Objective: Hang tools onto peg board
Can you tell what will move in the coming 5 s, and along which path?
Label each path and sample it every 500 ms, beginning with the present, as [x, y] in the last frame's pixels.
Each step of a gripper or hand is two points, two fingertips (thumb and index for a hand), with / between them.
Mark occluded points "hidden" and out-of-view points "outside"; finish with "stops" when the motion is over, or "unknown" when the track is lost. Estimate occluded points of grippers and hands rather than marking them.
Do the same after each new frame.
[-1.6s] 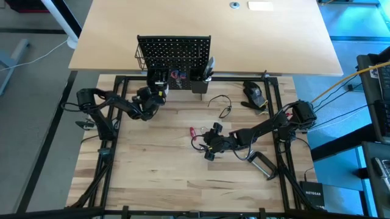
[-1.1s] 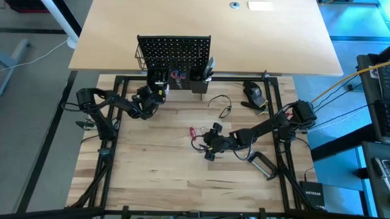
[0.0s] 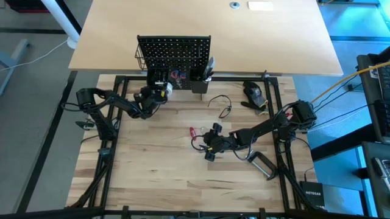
robot's right gripper: [199, 145]/[202, 136] [199, 145]/[202, 136] [199, 145]/[202, 136] [199, 145]/[202, 136] [199, 145]/[202, 136] [199, 145]/[202, 136] [199, 145]/[202, 136] [199, 145]/[202, 136] [193, 142]/[195, 133] [182, 126]/[183, 117] [171, 104]/[171, 103]

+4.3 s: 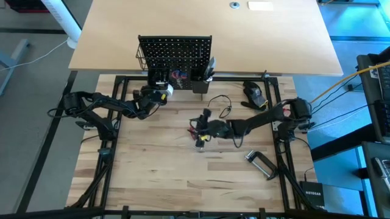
human hand: outside outside outside [184, 218]/[189, 213] [178, 214]/[186, 210] [178, 212]/[186, 208] [179, 211]/[187, 207] stops
robot's left gripper: [152, 88]/[157, 89] [152, 88]/[158, 89] [152, 88]/[158, 89] [152, 88]/[158, 89] [152, 88]/[158, 89] [152, 88]/[158, 89] [154, 89]/[160, 91] [155, 90]/[160, 93] [154, 92]/[159, 95] [155, 93]/[160, 97] [156, 97]/[160, 100]
robot's right gripper: [187, 130]/[190, 121] [174, 113]/[173, 110] [170, 98]/[170, 97] [170, 99]/[170, 99] [169, 91]/[169, 91] [169, 90]/[169, 90] stops

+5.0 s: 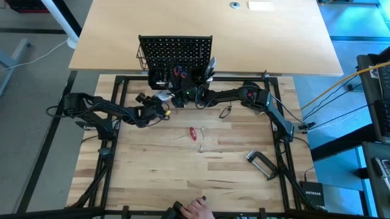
human hand: [180, 208]/[188, 205] [180, 208]/[188, 205] [180, 208]/[187, 205] [180, 209]/[187, 206] [180, 209]/[187, 206] [180, 209]/[187, 206] [180, 209]/[187, 206] [179, 210]/[186, 206] [177, 217]/[184, 213] [182, 218]/[187, 214] outside
robot's left gripper: [156, 97]/[160, 100] [152, 94]/[157, 97] [147, 89]/[152, 92] [149, 90]/[154, 94] [149, 90]/[154, 94] [149, 90]/[154, 94] [147, 93]/[151, 97] [147, 99]/[150, 103] [149, 101]/[153, 105] stops

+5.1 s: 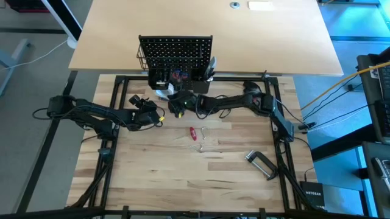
metal S-hook: [200, 148] [200, 148] [200, 148] [200, 148] [200, 148] [200, 148] hidden hidden hidden hidden [165, 88]
robot's left gripper: [149, 99]/[154, 103] [153, 104]/[157, 109] [166, 117]/[168, 122] [186, 138]/[187, 145] [194, 142]/[194, 148] [192, 144]/[192, 150] [191, 147]/[191, 148] [191, 148]/[191, 148] [187, 143]/[187, 143] [175, 119]/[175, 119] [159, 89]/[159, 89]
robot's right gripper: [168, 96]/[168, 96] [175, 112]/[175, 112] [201, 136]/[201, 136] [212, 146]/[212, 146] [217, 150]/[217, 150] stops

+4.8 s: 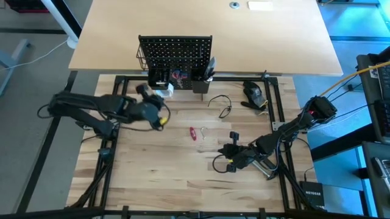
metal S-hook: [167, 96] [163, 78] stops
metal S-hook: [203, 132] [203, 132] [203, 132] [203, 132] [203, 132] [203, 132] [203, 132] [203, 132] [202, 132] [200, 134] [196, 138]
robot's left gripper: [164, 99]/[164, 99] [155, 80]/[155, 80] [160, 78]/[160, 78] [158, 77]/[162, 80] [158, 100]/[161, 106] [173, 127]/[175, 133] [182, 136]/[183, 141] [177, 129]/[179, 134] [184, 135]/[186, 140] [188, 138]/[190, 143] [189, 139]/[190, 144]
robot's right gripper: [218, 151]/[218, 151] [218, 151]/[218, 151] [218, 151]/[218, 151] [218, 151]/[218, 151] [218, 151]/[218, 151] [215, 141]/[215, 141] [207, 129]/[208, 129] [205, 126]/[205, 125] [202, 134]/[202, 134] [205, 140]/[205, 140] [202, 145]/[202, 145]

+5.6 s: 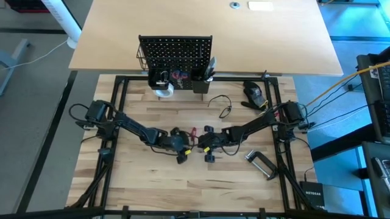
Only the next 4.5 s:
metal S-hook: [193, 139] [193, 139] [193, 139] [189, 139] [179, 128] [169, 104] [158, 80] stops
robot's left gripper: [187, 144]/[189, 149] [182, 141]/[183, 145] [180, 142]/[180, 143] [180, 142]/[180, 142] [178, 133]/[178, 133] [162, 101]/[162, 101] [153, 82]/[153, 82] [154, 76]/[154, 77] [155, 77]/[158, 79] [152, 89]/[156, 94]
robot's right gripper: [198, 147]/[198, 147] [199, 147]/[199, 147] [200, 147]/[200, 147] [203, 146]/[203, 146] [206, 140]/[206, 140] stops

